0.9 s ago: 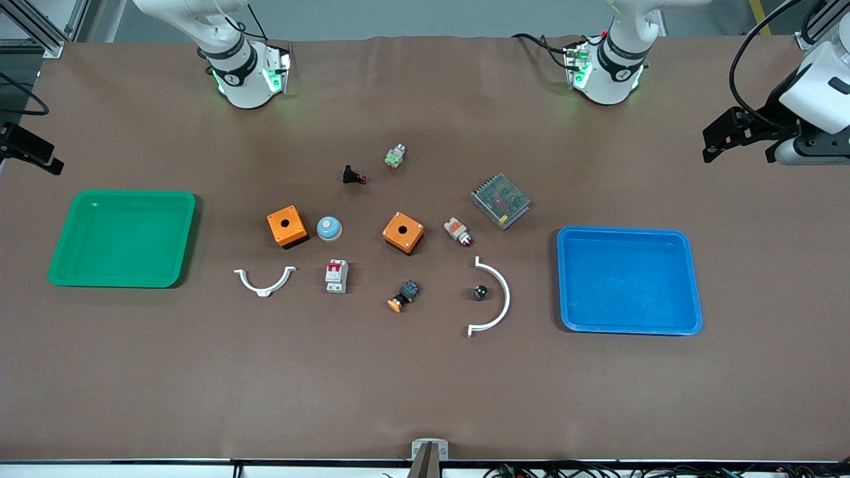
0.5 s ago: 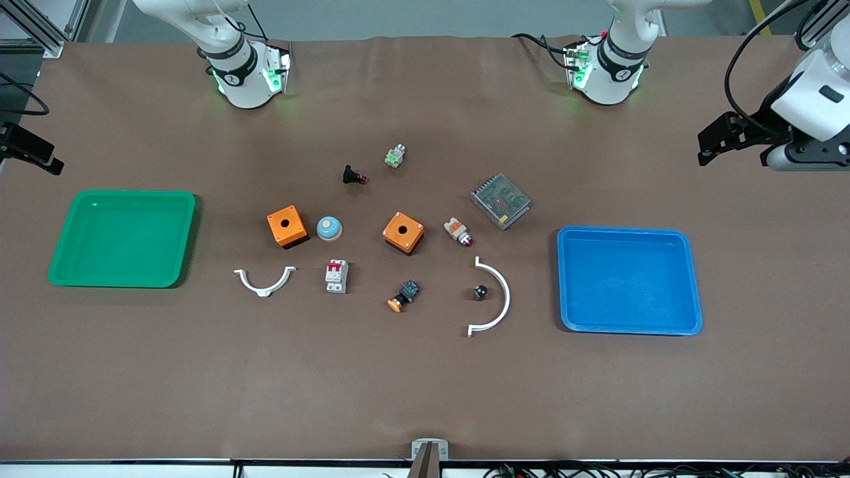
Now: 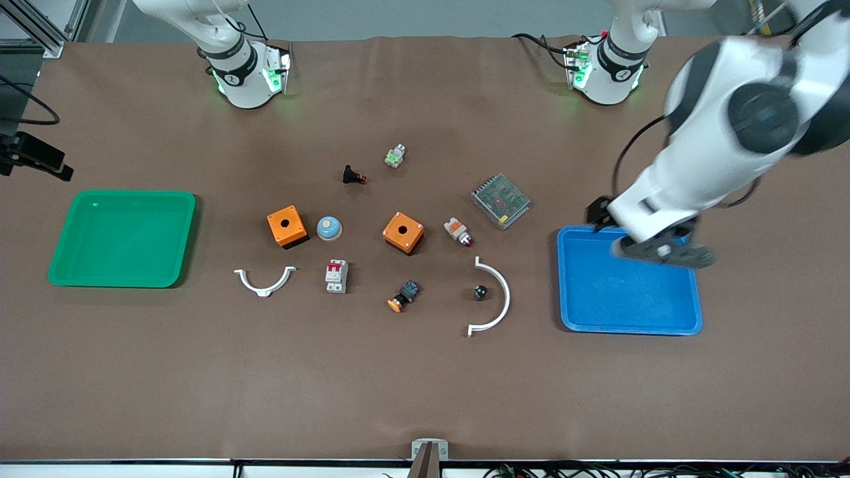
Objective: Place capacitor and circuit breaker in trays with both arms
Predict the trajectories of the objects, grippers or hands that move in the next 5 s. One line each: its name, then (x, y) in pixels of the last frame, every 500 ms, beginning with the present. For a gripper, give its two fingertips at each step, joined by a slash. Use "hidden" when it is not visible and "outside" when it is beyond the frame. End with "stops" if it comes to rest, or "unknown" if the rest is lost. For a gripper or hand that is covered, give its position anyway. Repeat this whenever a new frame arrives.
white and red circuit breaker: (336, 276) (336, 276) (336, 276) (336, 276) (336, 276) (336, 276) (336, 276) (336, 276) (299, 264) (180, 226) (92, 223)
robot's left gripper: (599, 227)/(650, 235) (501, 274)/(543, 277) (462, 287)/(490, 286) (466, 292)/(488, 291) (472, 295)/(485, 295) (522, 319)/(536, 317) (598, 313)/(612, 311) (625, 301)/(638, 299) (620, 292)/(633, 290) (619, 288)/(632, 286) (627, 305)/(664, 299)
robot's right gripper: (12, 170)/(68, 175) (73, 203)/(127, 203) (181, 222)/(228, 219) (291, 238)/(331, 241) (312, 260)/(349, 263) (318, 266)/(353, 269) (319, 270)/(354, 272) (327, 274)/(343, 275) (305, 256)/(320, 258) (157, 220)/(175, 221) (66, 219)/(83, 218)

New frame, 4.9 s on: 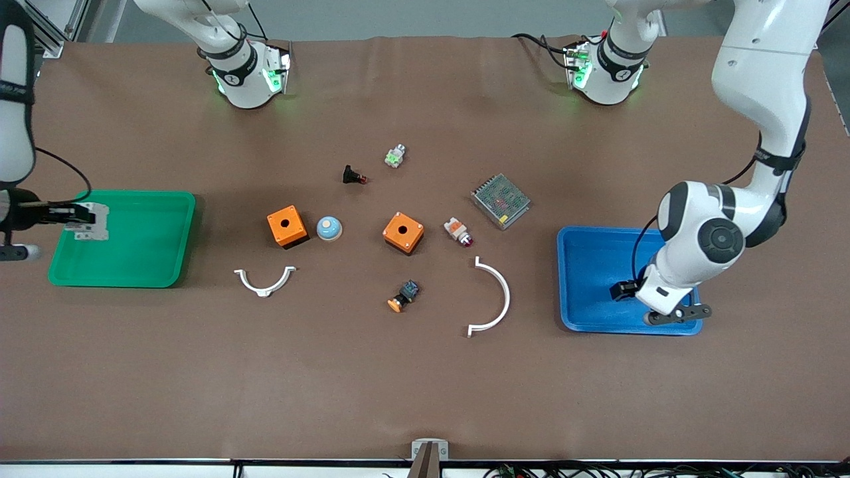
white and red circuit breaker: (90, 222) (97, 227) (105, 234) (114, 236) stops
robot's left gripper: (619, 298)/(650, 293) (679, 301)/(725, 292) (719, 248)/(776, 244) (702, 195)/(759, 195) (699, 175)/(756, 176) (688, 172)/(744, 174) (687, 170)/(743, 171) (688, 170)/(744, 172) stops
robot's right gripper: (76, 219)/(93, 218) (78, 224)/(93, 224) (92, 230)/(108, 229) (102, 233)/(116, 233) (94, 235)/(120, 234) (118, 230)/(154, 232) (110, 203)/(152, 207) (50, 184)/(98, 189) (26, 178)/(78, 183) stops

